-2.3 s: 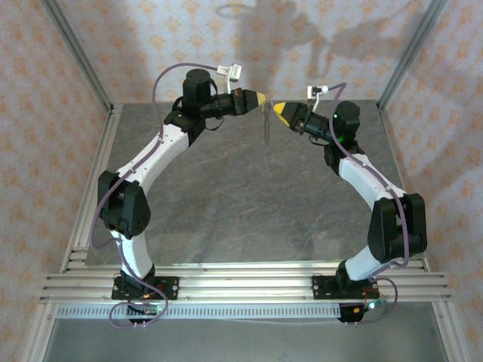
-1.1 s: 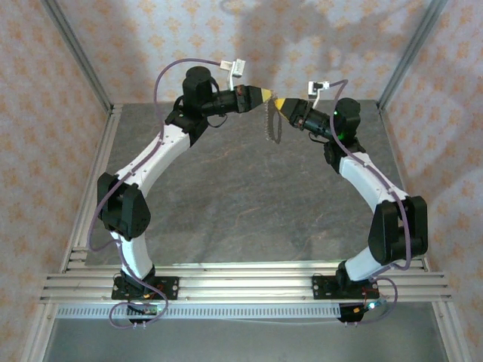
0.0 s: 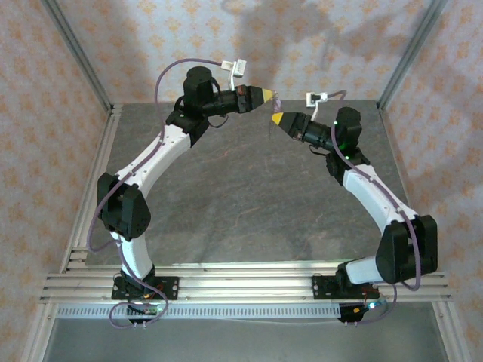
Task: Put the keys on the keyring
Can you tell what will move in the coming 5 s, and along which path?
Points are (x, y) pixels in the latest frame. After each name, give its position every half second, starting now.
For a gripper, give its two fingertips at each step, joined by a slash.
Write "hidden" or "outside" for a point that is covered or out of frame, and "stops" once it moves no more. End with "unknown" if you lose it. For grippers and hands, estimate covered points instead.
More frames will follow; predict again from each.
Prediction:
metal keyring plate with rings: (272, 118) (275, 118) (271, 120) (267, 122) (262, 124) (276, 115) (278, 115) (275, 118) (270, 121) (266, 122) (266, 122)
robot's right gripper: (273, 117)/(274, 118) (284, 104)/(287, 106) (275, 104)/(278, 106) (277, 106)/(277, 106) (275, 109)/(275, 109) (283, 115)/(286, 116) (304, 90)/(306, 94) (280, 87)/(280, 92) (276, 88)/(276, 91) (276, 88)/(276, 90) (272, 92)/(272, 93)

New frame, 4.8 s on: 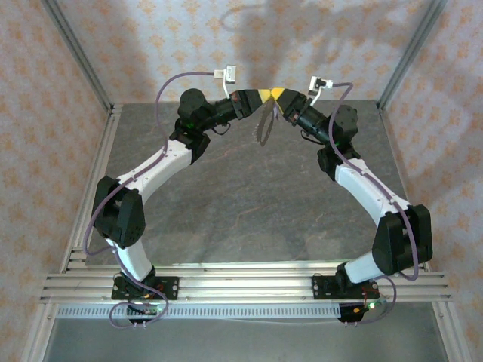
metal keyring plate with rings: (265, 122) (267, 121) (270, 119) (272, 119) (266, 120) (267, 119) (270, 119) (273, 119) stops
key with purple tag: (275, 109) (275, 109) (277, 108) (279, 107) (277, 108) (277, 108) (278, 107) (279, 104) (279, 102) (279, 100) (280, 98)
robot's left gripper: (269, 92)/(269, 92) (269, 93)/(269, 93) (266, 87)/(268, 87) (262, 78)/(265, 79) (266, 90)/(269, 90) (272, 91)/(273, 91) (272, 91)/(272, 91) (274, 91)/(274, 91) (273, 85)/(273, 85) stops
robot's right gripper: (272, 91)/(272, 93) (273, 93)/(273, 93) (280, 94)/(280, 94) (275, 91)/(275, 91) (274, 93)/(274, 93) (274, 93)/(274, 93) (275, 93)/(275, 93) (286, 90)/(285, 93) (283, 92)/(283, 96) stops

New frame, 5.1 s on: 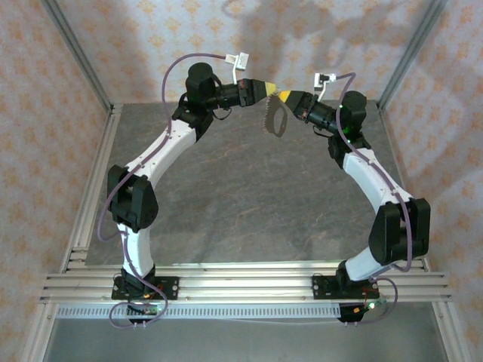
metal keyring plate with rings: (275, 116) (267, 117) (263, 116) (265, 115) (266, 114) (270, 114) (273, 114) (268, 114) (267, 111) (276, 105) (268, 112)
robot's left gripper: (274, 87)/(274, 87) (274, 86)/(274, 86) (276, 87)/(276, 87) (276, 85)/(276, 85) (275, 85)/(275, 85) (276, 85)/(276, 85) (276, 85)/(276, 85) (275, 84)/(275, 84) (270, 82)/(272, 81) (259, 71)/(262, 71) (263, 87)/(266, 87)
robot's right gripper: (280, 95)/(280, 95) (279, 99)/(279, 99) (283, 107)/(284, 108) (294, 92)/(296, 95) (286, 86)/(287, 90) (282, 85)/(283, 88) (281, 86)/(282, 88) (280, 88)/(280, 88) (276, 84)/(276, 84) (275, 81)/(275, 81) (272, 88)/(272, 88)

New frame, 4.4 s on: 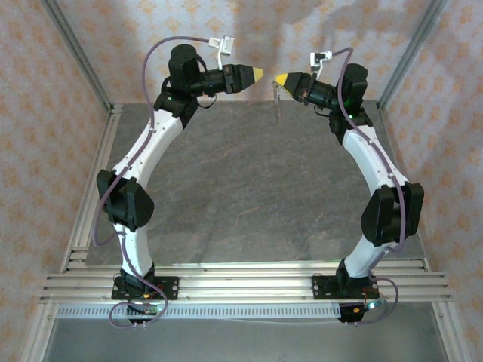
metal keyring plate with rings: (277, 104) (270, 110) (263, 117) (266, 116) (269, 116) (267, 115) (266, 116) (268, 118) (270, 118) (272, 117) (268, 114)
key with purple tag: (277, 93) (275, 98) (272, 103) (273, 103) (273, 103) (272, 103) (272, 103) (272, 105) (274, 105) stops
robot's left gripper: (258, 72)/(261, 72) (263, 84)/(266, 85) (266, 90)/(269, 90) (269, 91)/(271, 91) (270, 89)/(270, 89) (271, 89)/(271, 89) (268, 84)/(271, 84) (266, 83)/(268, 83) (270, 87)/(272, 87) stops
robot's right gripper: (276, 80)/(276, 80) (272, 87)/(272, 87) (272, 89)/(272, 89) (272, 88)/(272, 88) (273, 88)/(273, 88) stops

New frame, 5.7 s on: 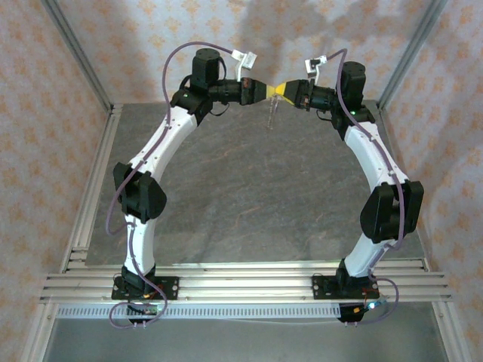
key with purple tag: (276, 104) (281, 103) (285, 102) (288, 101) (288, 99) (288, 97) (288, 95) (283, 97) stops
robot's left gripper: (274, 91)/(274, 91) (282, 95)/(282, 95) (280, 89)/(280, 89) (280, 86)/(280, 86) (280, 86)/(280, 86) (280, 85)/(280, 85) (280, 82)/(280, 82) stops
robot's right gripper: (276, 90)/(276, 91) (292, 79)/(294, 82) (302, 102)/(307, 105) (289, 113)/(296, 114) (284, 110)/(291, 111) (283, 104)/(290, 105) (283, 106)/(283, 106) (277, 110)/(277, 110) (277, 118)/(282, 117) (297, 90)/(300, 93) (292, 83)/(293, 86)

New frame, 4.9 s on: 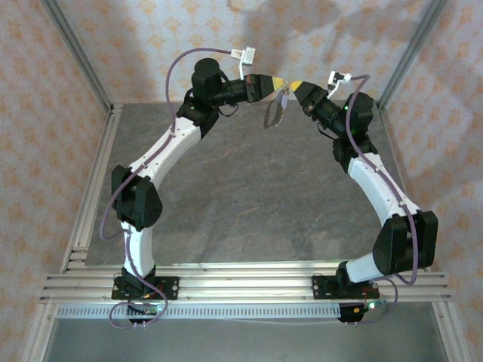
robot's right gripper: (292, 85)/(294, 88) (286, 86)/(286, 87) (282, 91)/(282, 91) (297, 88)/(298, 89) (287, 84)/(288, 87) (282, 92)/(283, 93) (301, 84)/(303, 88) (292, 74)/(293, 78) (286, 74)/(287, 77) (286, 75)/(286, 78) (286, 80)/(286, 83)

